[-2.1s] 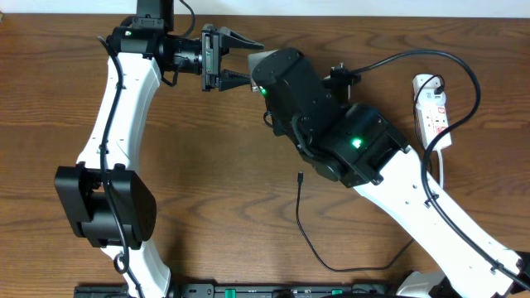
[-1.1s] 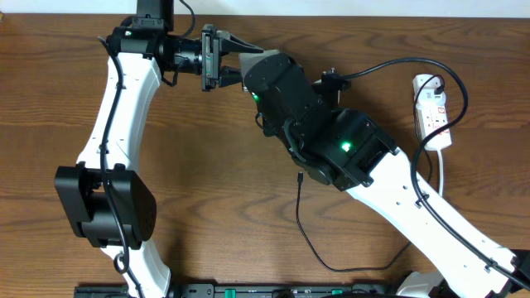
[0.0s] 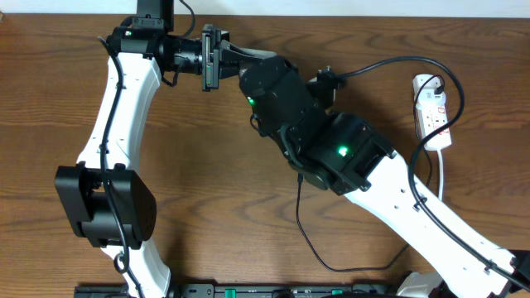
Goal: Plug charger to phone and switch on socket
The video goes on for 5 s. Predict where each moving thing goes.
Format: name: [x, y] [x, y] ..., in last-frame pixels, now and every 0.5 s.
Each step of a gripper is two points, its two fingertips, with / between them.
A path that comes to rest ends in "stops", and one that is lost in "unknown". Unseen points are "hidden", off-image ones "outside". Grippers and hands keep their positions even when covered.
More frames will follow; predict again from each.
Galaxy S25 Ultra phone: [261, 71] [260, 72] [262, 71] [266, 77] [265, 71] [260, 63] [255, 67] [248, 72] [239, 76] stops
robot's left gripper: [263, 64]/[264, 62] [263, 64]/[264, 62] [263, 65]/[263, 64] [275, 78]/[276, 78] [270, 59]/[270, 58] [266, 57]/[266, 56] [263, 59]/[264, 58] [249, 66]/[250, 66] [242, 70]/[243, 69] stops
robot's right gripper: [260, 71]/[261, 81] [255, 47]/[273, 94] [359, 55]/[394, 96] [397, 95]/[442, 123] [358, 130]/[396, 150] [321, 159]/[352, 169] [305, 178]/[327, 183] [301, 185]/[321, 190] [300, 176]/[315, 180] [296, 181]/[310, 184] [297, 183]/[308, 185]

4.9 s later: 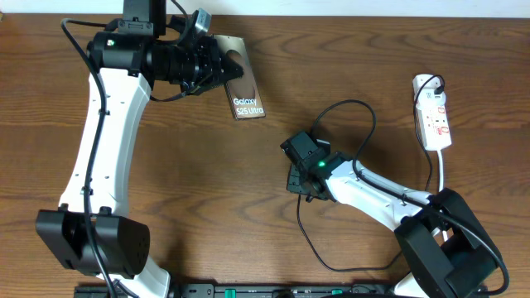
Galaxy S25 Ultra phone: [239, 77] [239, 77] [239, 77] [239, 77] [239, 77] [239, 77] [239, 77] [239, 77] [239, 77] [248, 68] [258, 60]
black charging cable: [379, 199] [379, 199] [379, 199] [379, 199] [379, 199] [379, 199] [379, 199] [379, 199] [379, 199] [378, 194] [374, 188]
robot's left gripper: [242, 72]/[243, 71] [242, 72]/[243, 71] [242, 72]/[243, 71] [242, 72]/[243, 71] [242, 72]/[243, 71] [242, 72]/[243, 71] [242, 72]/[243, 71] [242, 72]/[243, 71] [242, 72]/[243, 71] [250, 66]/[251, 65] [262, 55]/[262, 55]
robot's right gripper: [297, 182]/[309, 185] [300, 184]/[306, 185] [300, 184]/[305, 185] [299, 182]/[303, 183] [300, 183]/[303, 183] [297, 181]/[304, 183] [299, 182]/[304, 183] [300, 183]/[303, 183] [301, 183]/[302, 183] [301, 183]/[301, 183] [303, 168]/[303, 168]

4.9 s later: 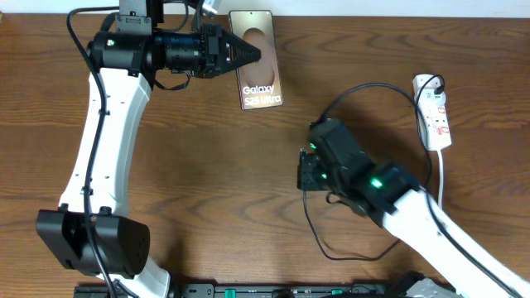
Galaxy S25 Ultra phone: [256, 60] [265, 64] [273, 68] [278, 70] stops
black charging cable: [376, 189] [368, 187] [360, 180] [354, 174] [352, 172] [350, 170] [350, 168] stops
robot's left gripper: [261, 55]/[262, 55] [270, 59]/[271, 59] [279, 64]/[280, 64] [284, 67]/[285, 67] stops
robot's right gripper: [304, 166]/[304, 166] [287, 177]/[287, 177] [285, 159]/[285, 159] [289, 148]/[289, 148] [282, 150]/[282, 150] [286, 146]/[286, 146] [285, 145]/[285, 145] [278, 142]/[278, 142] stops

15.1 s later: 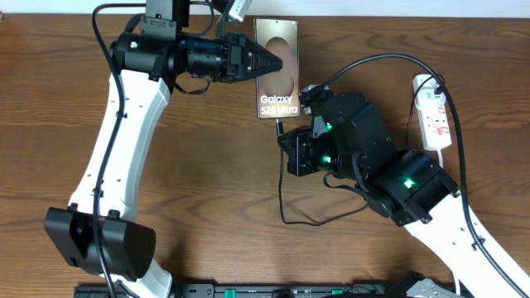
Galaxy S25 Ultra phone: [277, 69] [277, 68] [276, 66] [276, 64] [275, 62] [275, 59] [275, 58] [274, 57] [275, 56] [278, 58] [274, 57]
robot's right gripper: [281, 139]/[281, 139] [281, 137]/[281, 137] [279, 135]/[279, 135] [279, 134]/[279, 134] [279, 132]/[279, 132] [280, 127]/[280, 127] [281, 124]/[281, 124] [280, 123]/[280, 123] [275, 122]/[284, 121] [274, 118]/[291, 116] [286, 120]/[323, 119]

